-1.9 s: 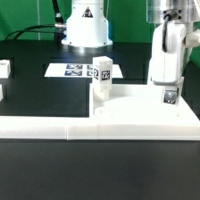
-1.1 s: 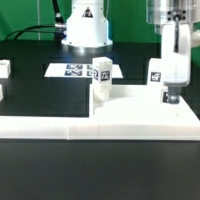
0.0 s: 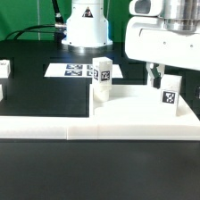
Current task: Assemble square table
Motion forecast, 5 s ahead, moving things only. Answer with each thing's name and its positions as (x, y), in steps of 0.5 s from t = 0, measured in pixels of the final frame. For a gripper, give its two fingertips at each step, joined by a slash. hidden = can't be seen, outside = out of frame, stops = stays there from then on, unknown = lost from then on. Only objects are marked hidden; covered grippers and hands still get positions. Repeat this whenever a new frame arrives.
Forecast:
white square tabletop: (136, 106) (136, 105) (136, 105) (135, 104) (133, 103) (131, 102) (129, 102) (129, 103) stops
white table leg: (102, 79) (102, 79) (103, 78) (102, 78) (102, 76) (102, 75) (102, 74) (102, 77) stops
white table leg: (170, 97) (171, 97) (172, 97) (170, 97) (167, 97) (165, 97) (163, 97) stops
gripper: (161, 87)/(196, 95) (158, 90)/(195, 95) (167, 91)/(183, 95) (167, 91)/(178, 95) (171, 91)/(176, 96) (171, 91)/(171, 96) (168, 91)/(165, 96) (168, 88)/(165, 99) stops

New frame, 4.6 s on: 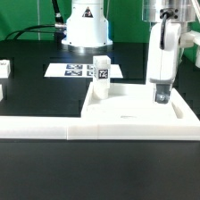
gripper: (168, 88)/(165, 100) (168, 88)/(165, 100) (157, 69)/(158, 76) (122, 48)/(139, 50) (115, 47)/(144, 47) (53, 51)/(88, 52) (24, 54)/(61, 55) outside/(33, 56) outside/(8, 63) outside/(9, 63) outside/(9, 64)

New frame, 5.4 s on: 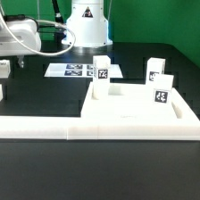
white table leg: (3, 69) (3, 69) (3, 69) (3, 69) (3, 69) (3, 69) (4, 62) (14, 48) (33, 41) (54, 30) (61, 30)
gripper: outside/(16, 67) outside/(19, 66) outside/(11, 69) outside/(14, 68) outside/(10, 68) outside/(7, 68) outside/(8, 67) (4, 42)/(17, 41) (15, 43)/(29, 43) (49, 22)/(64, 22) (53, 18)/(69, 18)

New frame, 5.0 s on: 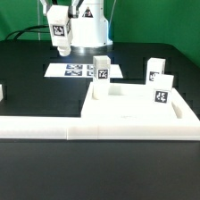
white square tabletop: (129, 104) (129, 104) (129, 104) (129, 104) (129, 104) (129, 104) (127, 104) (125, 104) (123, 104) (120, 103) (120, 103)
white table leg: (102, 77) (102, 77) (102, 77) (102, 77) (102, 77) (102, 77) (100, 77) (99, 77) (97, 77) (94, 77) (94, 77)
white table leg: (155, 80) (155, 80) (155, 80) (155, 80) (155, 80) (155, 80) (154, 80) (152, 80) (150, 80) (148, 79) (148, 79)
white table leg: (162, 96) (162, 96) (162, 96) (162, 96) (162, 96) (162, 96) (161, 96) (158, 96) (156, 96) (153, 96) (153, 96)
white table leg: (61, 30) (71, 35) (81, 39) (87, 56) (90, 69) (98, 74) (99, 79) (97, 85) (94, 89) (92, 90) (92, 90)
gripper: (53, 18)/(69, 18) (68, 26)/(84, 26) (75, 25)/(93, 25) (77, 38)/(94, 39) (84, 55)/(101, 57) (93, 58)/(111, 59) (92, 65)/(110, 67) (93, 74)/(110, 76) (86, 74)/(103, 76) (76, 72)/(113, 77) (75, 72)/(113, 77)

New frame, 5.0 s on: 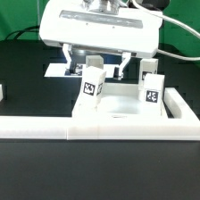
white table leg: (94, 77) (94, 77) (94, 77) (94, 77) (94, 77) (93, 77) (90, 77) (84, 79) (87, 79) stops
white table leg: (148, 79) (148, 79) (148, 79) (148, 79) (148, 79) (146, 79) (143, 79) (136, 77) (140, 78) stops
white table leg: (153, 96) (153, 96) (153, 96) (153, 96) (153, 96) (152, 95) (152, 95) (156, 93) (159, 93) stops
white table leg: (92, 90) (92, 90) (92, 90) (92, 90) (91, 90) (89, 90) (90, 90) (96, 92) stops
gripper: (75, 72)/(113, 77) (73, 66)/(111, 69) (65, 68)/(103, 70) (70, 74)/(107, 77) (70, 77)/(106, 80) (81, 77)/(95, 80) (84, 78)/(93, 84) (96, 80)/(96, 86) (97, 78)/(102, 90) (96, 77)/(117, 89) (85, 83)/(122, 88)

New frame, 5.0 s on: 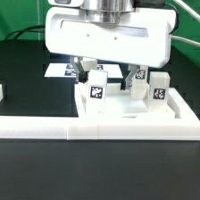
white square tabletop: (123, 103) (123, 103) (123, 103) (128, 104) (136, 106) stops
white table leg: (87, 79) (87, 79) (87, 79) (93, 79) (102, 79) stops
white table leg: (140, 78) (140, 78) (140, 78) (146, 79) (156, 81) stops
white table leg: (159, 93) (159, 93) (159, 93) (163, 95) (170, 97) stops
white table leg: (97, 93) (96, 93) (96, 93) (100, 93) (105, 94) stops
gripper: (85, 83)/(122, 88) (76, 85)/(115, 87) (87, 85)/(104, 87) (95, 87)/(110, 91) (101, 86)/(107, 92) (104, 86)/(105, 91) (98, 83)/(122, 94) (88, 85)/(123, 92) (78, 85)/(116, 88) (87, 77)/(125, 77) (86, 86)/(125, 88)

